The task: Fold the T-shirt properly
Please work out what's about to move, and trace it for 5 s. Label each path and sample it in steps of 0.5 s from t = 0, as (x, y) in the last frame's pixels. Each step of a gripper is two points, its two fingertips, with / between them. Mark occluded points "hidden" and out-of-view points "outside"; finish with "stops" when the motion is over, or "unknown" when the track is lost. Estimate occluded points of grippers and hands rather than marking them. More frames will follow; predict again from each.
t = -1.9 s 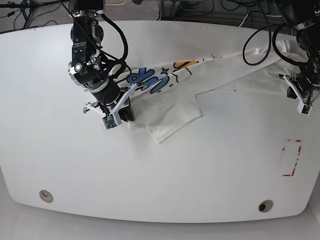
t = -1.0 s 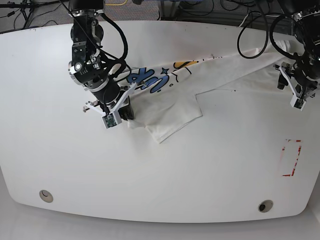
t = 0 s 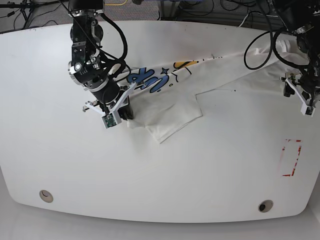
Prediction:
robot's left gripper: (301, 100)/(286, 97) (298, 93)/(285, 90) (288, 100)/(275, 99) (291, 99)/(278, 97) (294, 93)/(281, 92) (305, 87)/(291, 85) (305, 89)/(292, 86) (296, 83)/(283, 81) (300, 89)/(286, 87) (295, 101)/(283, 101) (290, 100)/(278, 99)

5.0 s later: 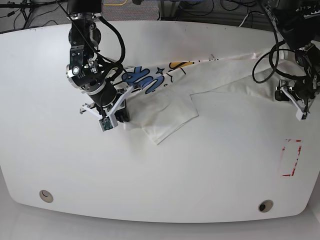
robot's left gripper: (290, 100)/(278, 99) (303, 102)/(289, 99) (305, 104)/(289, 101) (308, 112)/(293, 111) (307, 113)/(294, 112) (302, 110)/(289, 109) (299, 108)/(285, 106) (296, 108)/(282, 105) (292, 105)/(278, 102) (291, 101)/(277, 99) (293, 104)/(279, 102)

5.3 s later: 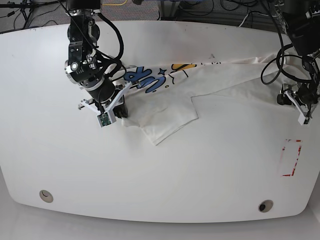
robot's left gripper: (293, 105)/(280, 103) (294, 105)/(280, 103) (301, 101)/(287, 99) (313, 108)/(299, 106) (319, 112)/(305, 110) (319, 109)/(305, 107) (316, 106)/(301, 104) (311, 104)/(297, 102) (308, 100)/(294, 99) (303, 101)/(289, 100) (301, 99)/(287, 98)

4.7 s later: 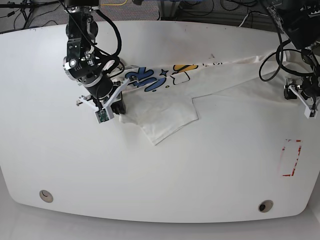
white printed T-shirt: (206, 89) (206, 89) (204, 89) (204, 89) (205, 91) (205, 97) (206, 109) (206, 120) (207, 141) (209, 164) (209, 181)
robot's left gripper: (301, 100)/(287, 99) (301, 99)/(287, 98) (298, 100)/(284, 98) (292, 102)/(283, 100) (291, 101)/(289, 101) (298, 114)/(297, 114) (298, 129)/(297, 129) (309, 158)/(308, 158) (319, 185)/(318, 185) outside outside
robot's right gripper: (123, 113)/(122, 114) (123, 113)/(122, 114) (122, 113)/(121, 114) (122, 113)/(121, 113) (122, 113)/(121, 113) (120, 115)/(119, 116) (116, 129)/(115, 129) (114, 144)/(113, 145) (104, 165)/(103, 165) (86, 193)/(85, 193) (83, 204)/(82, 204)

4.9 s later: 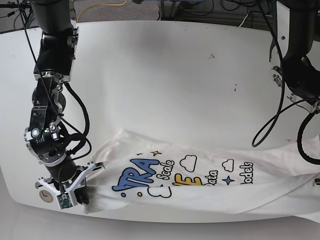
white printed T-shirt: (210, 178) (206, 195) (204, 202) (202, 208) (200, 200) (195, 172) (192, 145) (187, 126) (184, 115) (182, 107) (182, 102)
robot's left gripper: outside outside outside outside outside outside (315, 159)/(313, 158) (308, 130)/(306, 130) (300, 104)/(299, 104) (293, 83)/(291, 83) (291, 75)/(289, 74)
robot's right gripper: (84, 203)/(83, 203) (77, 224)/(75, 224) (66, 237)/(64, 237) outside (61, 231)/(59, 232) (62, 193)/(61, 194) (68, 164)/(67, 164) (69, 149)/(67, 150) (74, 135)/(73, 135) (80, 116)/(79, 116) (83, 102)/(82, 102)

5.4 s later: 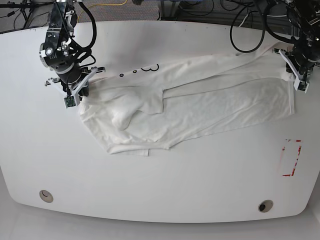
robot's left gripper: (292, 74)/(288, 73) (299, 71)/(288, 69) (300, 77)/(286, 72) (304, 91)/(288, 87) (308, 95)/(293, 92) (308, 90)/(292, 87) (308, 92)/(293, 89) (307, 92)/(292, 89) (308, 97)/(294, 94) (309, 94)/(294, 91) (308, 98)/(293, 95)
robot's right gripper: (86, 95)/(85, 95) (96, 82)/(80, 84) (94, 86)/(74, 89) (97, 86)/(75, 89) (102, 101)/(80, 102) (101, 107)/(81, 103) (98, 107)/(76, 106) (96, 108)/(88, 108) (98, 109)/(97, 109) (96, 107)/(95, 107) (93, 107)/(92, 107)

